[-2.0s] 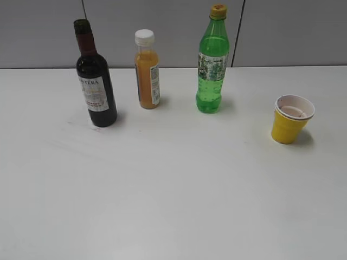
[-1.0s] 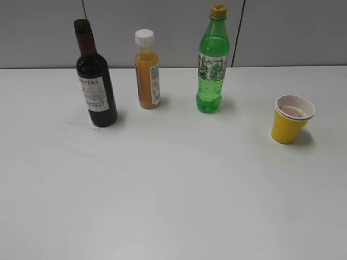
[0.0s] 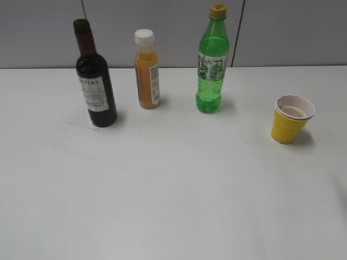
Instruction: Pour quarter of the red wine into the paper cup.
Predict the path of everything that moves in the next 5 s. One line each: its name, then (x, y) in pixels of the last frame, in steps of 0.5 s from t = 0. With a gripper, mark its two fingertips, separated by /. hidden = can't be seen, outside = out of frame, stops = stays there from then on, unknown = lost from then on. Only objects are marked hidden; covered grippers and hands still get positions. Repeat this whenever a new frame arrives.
robot's right gripper: outside (314, 120)/outside (303, 127)/(344, 124) (283, 149)/(319, 146) (269, 142)/(302, 140) (267, 135)/(299, 136) (267, 130)/(296, 131) (268, 127)/(295, 128) (267, 124)/(293, 125) (269, 124)/(293, 125) (272, 124)/(292, 126)

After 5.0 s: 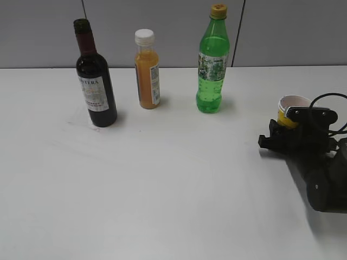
yellow paper cup: (295, 119) (250, 117) (202, 121) (181, 126) (169, 131) (157, 136) stops
robot's right gripper: (272, 125)/(293, 126) (236, 121)/(254, 112) (176, 147)/(181, 127) (142, 152)/(144, 134) (139, 158)/(141, 143) (143, 167)/(144, 144) (175, 159)/(178, 138) (188, 117)/(200, 102) (255, 63)/(281, 60) (315, 82)/outside (329, 68)/outside

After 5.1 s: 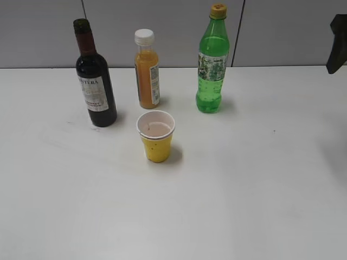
robot's right gripper: (333, 65)/outside outside outside outside outside outside outside stops

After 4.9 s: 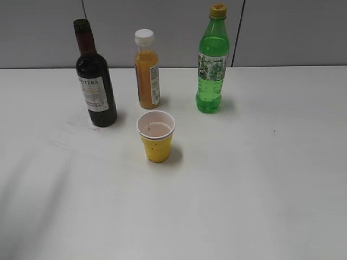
red wine bottle: (95, 77) (95, 77) (95, 77) (95, 77) (95, 77) (95, 77) (95, 76) (92, 74) (86, 69) (83, 58) (87, 65)
robot's left gripper: outside (18, 67)/(53, 77) (53, 88)/(82, 100) (74, 88)/(102, 100) (86, 82)/(113, 93) (92, 86)/(117, 96) (95, 78)/(119, 87) (98, 82)/(118, 90) (87, 73)/(108, 79) (78, 63)/(102, 76) (73, 62)/(97, 81)

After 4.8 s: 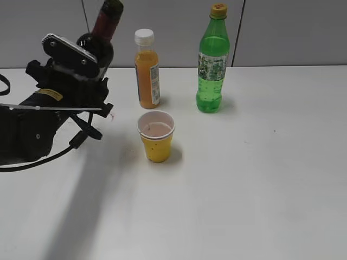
red wine bottle: (89, 63) (84, 67) (66, 93) (74, 97) (78, 94) (78, 91) (78, 90) (89, 89) (86, 77) (66, 48) (71, 44)
robot's left gripper: (77, 63)/(101, 80) (67, 61)/(89, 82) (45, 87)/(66, 109) (55, 83)/(69, 108) (66, 74)/(75, 100) (63, 69)/(68, 95) (64, 69)/(67, 95) (67, 76)/(79, 101) (81, 83)/(108, 94) (71, 62)/(96, 66) (75, 45)/(97, 52)

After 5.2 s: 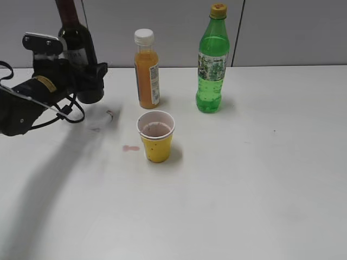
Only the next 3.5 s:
red wine bottle: (79, 50) (85, 65) (84, 75) (83, 80) stops
robot's left gripper: (83, 61)/(104, 67) (89, 73)/(109, 80) (87, 86)/(107, 92) (81, 70)/(108, 78) (55, 11)/(89, 21) outside outside outside

